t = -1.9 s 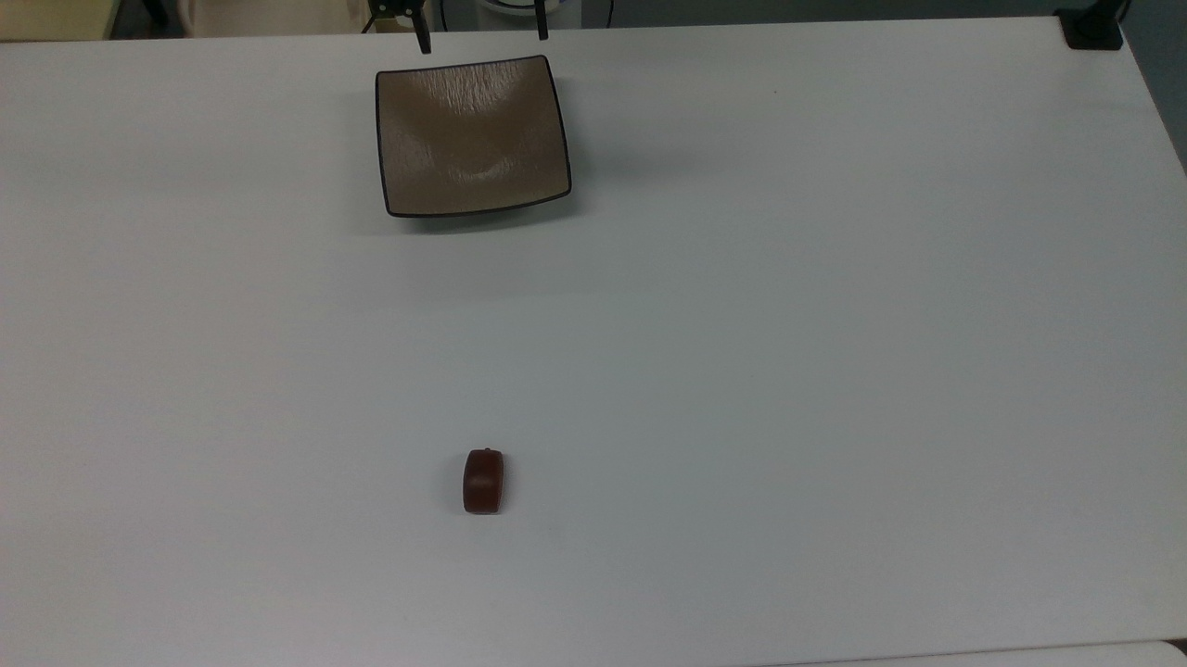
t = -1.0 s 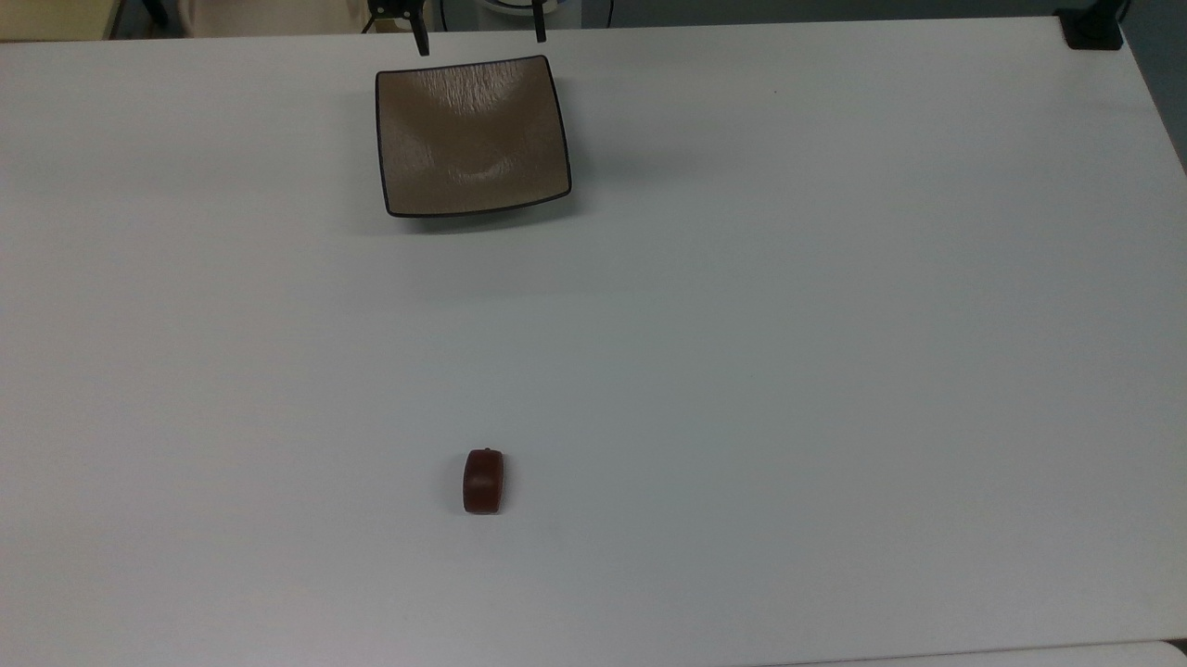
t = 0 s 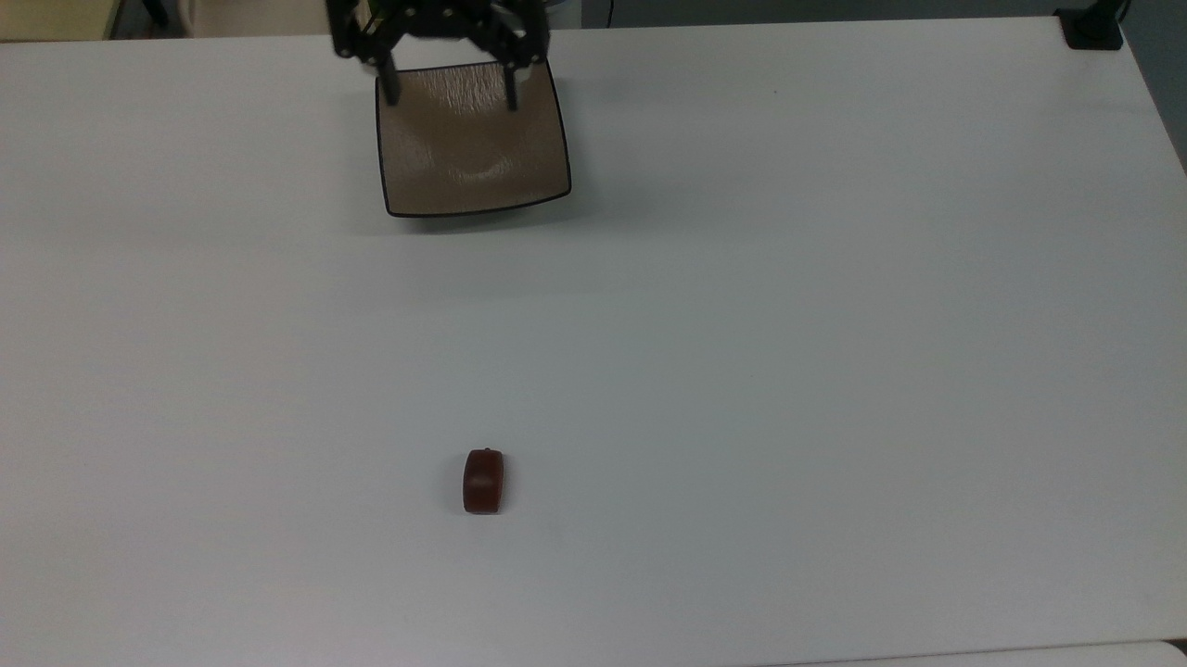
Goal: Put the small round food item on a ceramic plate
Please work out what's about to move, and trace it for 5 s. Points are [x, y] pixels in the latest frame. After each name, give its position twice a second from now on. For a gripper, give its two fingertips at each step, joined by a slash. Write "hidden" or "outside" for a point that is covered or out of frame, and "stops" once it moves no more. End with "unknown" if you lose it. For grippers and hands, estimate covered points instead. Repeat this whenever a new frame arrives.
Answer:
small dark brown food item: [482, 482] [482, 482] [482, 482] [482, 482] [482, 482] [482, 482] [482, 482] [482, 482] [480, 482] [477, 482] [468, 460]
black two-finger gripper: [393, 104]/[512, 109] [364, 206]/[481, 221] [367, 303]/[478, 319] [379, 384]/[484, 400] [402, 432]/[502, 447] [423, 457]/[519, 468] [422, 464]/[518, 474] [428, 474]/[519, 482] [448, 484]/[507, 489] [461, 485]/[496, 487] [456, 459]/[486, 461]

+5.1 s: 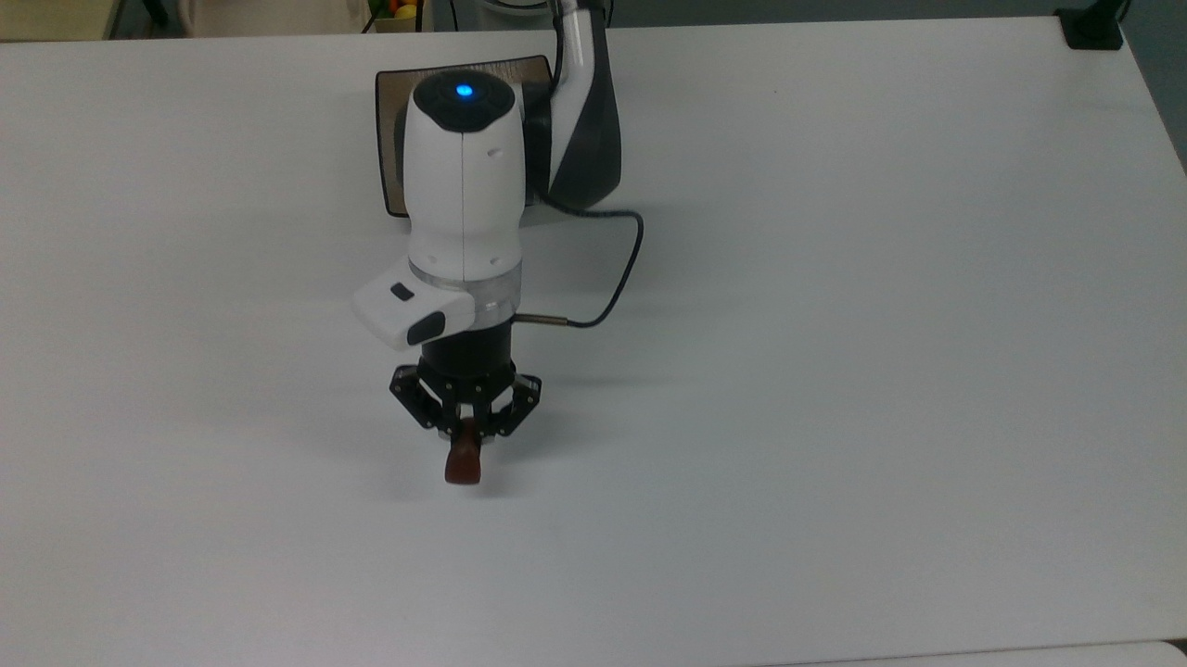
small dark brown food item: [464, 450] [445, 312] [468, 156] [481, 100] [489, 113] [477, 150] stops
black two-finger gripper: [452, 448]/[482, 450] [430, 303]/[462, 304] [451, 147]/[482, 143] [465, 92]/[494, 89] [474, 107]/[502, 103] [462, 145]/[488, 143] [450, 150]/[498, 145] [422, 132]/[508, 123] [429, 90]/[533, 81] [436, 24]/[547, 20] [456, 18]/[573, 10]

